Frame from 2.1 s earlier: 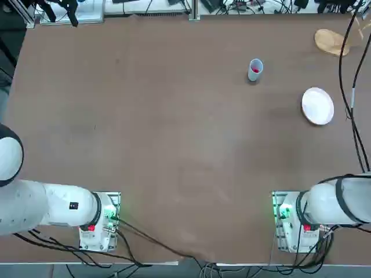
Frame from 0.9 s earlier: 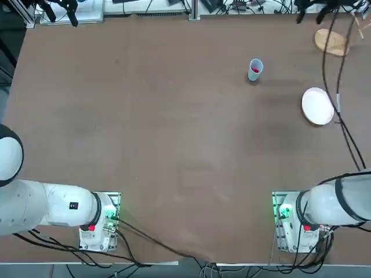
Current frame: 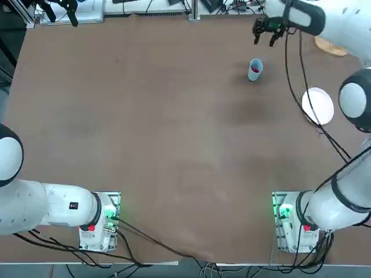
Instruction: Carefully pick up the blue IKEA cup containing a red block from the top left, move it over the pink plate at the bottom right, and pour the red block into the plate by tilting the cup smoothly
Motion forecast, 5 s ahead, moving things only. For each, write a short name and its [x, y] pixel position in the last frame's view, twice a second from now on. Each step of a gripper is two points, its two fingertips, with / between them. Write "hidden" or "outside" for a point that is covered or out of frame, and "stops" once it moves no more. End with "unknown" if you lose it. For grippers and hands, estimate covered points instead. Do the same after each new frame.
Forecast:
blue plastic cup: [255, 69] [255, 69] [255, 69] [255, 69] [255, 69] [255, 69] [255, 69] [253, 69] [256, 70] [257, 70] [263, 66]
red block: [255, 72] [255, 72] [255, 72] [255, 72] [255, 72] [255, 72] [255, 72] [254, 71] [256, 72] [257, 72] [264, 67]
right gripper: [256, 44]/[271, 46] [249, 47]/[263, 50] [245, 57]/[260, 60] [242, 62]/[257, 65] [242, 63]/[256, 66] [242, 65]/[256, 68] [242, 68]/[256, 71] [245, 69]/[253, 71] [248, 70]/[253, 70] [250, 70]/[252, 70] [256, 65]/[259, 65]

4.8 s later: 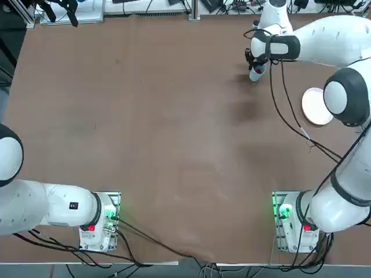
blue plastic cup: [257, 70] [270, 63] [282, 57] [300, 58] [307, 65] [314, 72] [312, 79] [313, 87] [315, 92] [318, 95] [319, 95]
red block: [257, 72] [270, 61] [283, 54] hidden hidden hidden hidden hidden hidden hidden hidden
right gripper: [250, 69]/[253, 69] [261, 61]/[265, 61] [274, 54]/[277, 54] [291, 57]/[294, 57] [300, 63]/[303, 63] [309, 69]/[311, 70] [311, 76]/[312, 77] [313, 83]/[315, 85] [317, 87]/[318, 89] [322, 89]/[322, 91] [324, 88]/[324, 91]

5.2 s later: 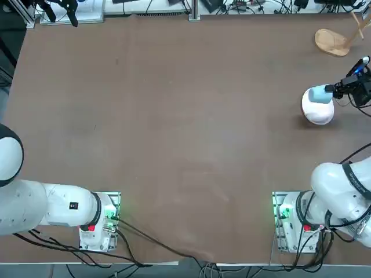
blue plastic cup: [320, 94] [319, 95] [320, 95] [321, 95] [320, 93] [313, 83] [307, 74] [304, 66] [304, 60] [291, 60] [277, 63]
right gripper: [325, 88]/[325, 90] [325, 89]/[325, 91] [325, 89]/[325, 91] [326, 89]/[326, 91] [325, 87]/[325, 89] [315, 78]/[316, 79] [306, 68]/[307, 70] [299, 61]/[302, 62] [296, 57]/[299, 57] [283, 56]/[286, 56] [269, 59]/[272, 59]

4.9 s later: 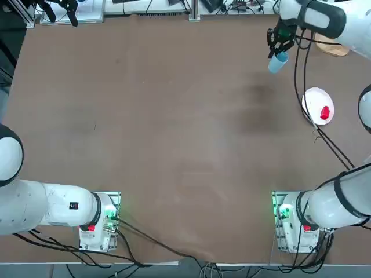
blue plastic cup: [278, 62] [275, 68] [267, 74] [261, 79] stops
right gripper: [270, 58]/[273, 58] [267, 63]/[271, 64] [259, 69]/[263, 70] [254, 73]/[258, 74] [253, 68]/[259, 71] [253, 63]/[260, 67] [254, 56]/[263, 61] [258, 41]/[270, 47] [261, 26]/[277, 34] [292, 20]/[310, 24] [313, 16]/[332, 18]

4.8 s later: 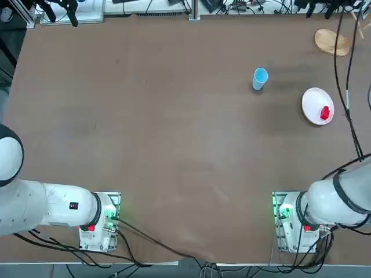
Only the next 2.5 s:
right gripper: [308, 17]/[327, 19] [318, 15]/[338, 18] [328, 13]/[349, 18] [329, 13]/[350, 18] [327, 12]/[348, 17] [326, 12]/[347, 17]

